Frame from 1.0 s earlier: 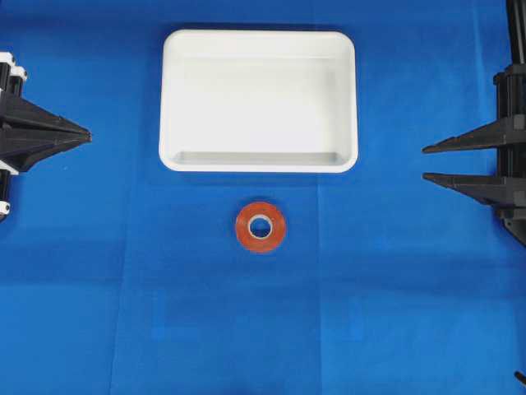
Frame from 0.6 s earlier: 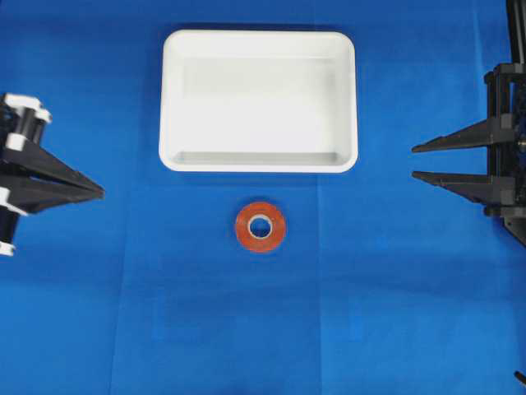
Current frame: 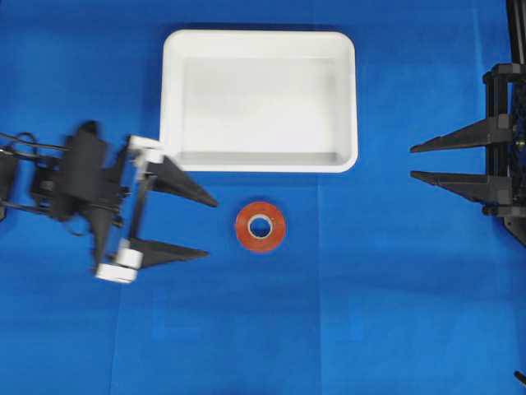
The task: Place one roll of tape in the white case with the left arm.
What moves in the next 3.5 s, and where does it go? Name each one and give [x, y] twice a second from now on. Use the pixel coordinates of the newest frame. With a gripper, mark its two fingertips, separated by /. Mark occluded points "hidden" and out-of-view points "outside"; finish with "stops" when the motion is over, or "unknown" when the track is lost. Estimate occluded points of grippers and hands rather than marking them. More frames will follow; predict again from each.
orange-red tape roll: [261, 227] [261, 227] [261, 227] [261, 227] [258, 173] [256, 118] [256, 109] [254, 109]
left gripper: [217, 205]/[208, 254] [263, 227]/[259, 273] [265, 228]/[262, 273] [261, 234]/[259, 251] [259, 180]/[259, 197] [258, 126]/[260, 142] [258, 113]/[262, 134] [253, 92]/[258, 130]
right gripper: [410, 150]/[410, 174] [407, 152]/[408, 176] [406, 155]/[406, 178] [404, 156]/[405, 179] [403, 157]/[404, 181] stops

